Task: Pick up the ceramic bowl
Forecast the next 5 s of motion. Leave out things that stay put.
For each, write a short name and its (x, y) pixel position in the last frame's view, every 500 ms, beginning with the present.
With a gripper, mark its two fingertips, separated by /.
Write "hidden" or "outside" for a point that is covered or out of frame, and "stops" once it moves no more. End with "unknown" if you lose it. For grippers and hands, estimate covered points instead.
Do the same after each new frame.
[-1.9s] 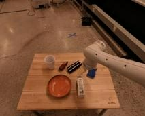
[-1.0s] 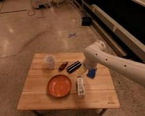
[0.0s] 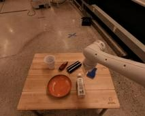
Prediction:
robot's right gripper: (89, 70)/(81, 74) (89, 70)/(81, 74) (89, 70)/(81, 74) (88, 71)/(81, 75) (86, 71)/(78, 75) (88, 71)/(80, 75) (88, 71)/(80, 76) (87, 71)/(79, 76) stops

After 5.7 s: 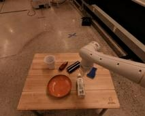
robot's right gripper: (87, 72)/(80, 76) (87, 71)/(80, 76) (85, 72)/(78, 77) (87, 72)/(80, 77) (85, 72)/(79, 77) (85, 72)/(78, 78) (85, 73)/(79, 78) (84, 74)/(77, 79) (85, 73)/(79, 79) (82, 72)/(74, 80) (76, 71)/(67, 81)

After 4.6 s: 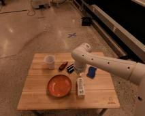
orange ceramic bowl: (59, 86) (59, 86) (59, 86) (60, 86) (60, 86) (60, 86) (61, 85) (62, 86) (63, 86) (64, 87) (64, 87)
robot's right gripper: (82, 71)/(72, 81) (75, 71)/(66, 82) (72, 72)/(64, 82) (74, 72)/(66, 82) (74, 74)/(66, 84) (71, 78)/(67, 83) (69, 80)/(68, 81) (69, 80)/(68, 81) (70, 78)/(67, 82) (70, 80)/(67, 84) (72, 77)/(68, 82)

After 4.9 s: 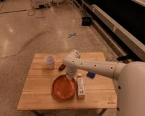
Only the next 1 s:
orange ceramic bowl: (65, 87) (63, 88) (61, 88)
robot's right gripper: (72, 77)/(68, 82) (69, 78)/(68, 80) (66, 77)/(65, 78)

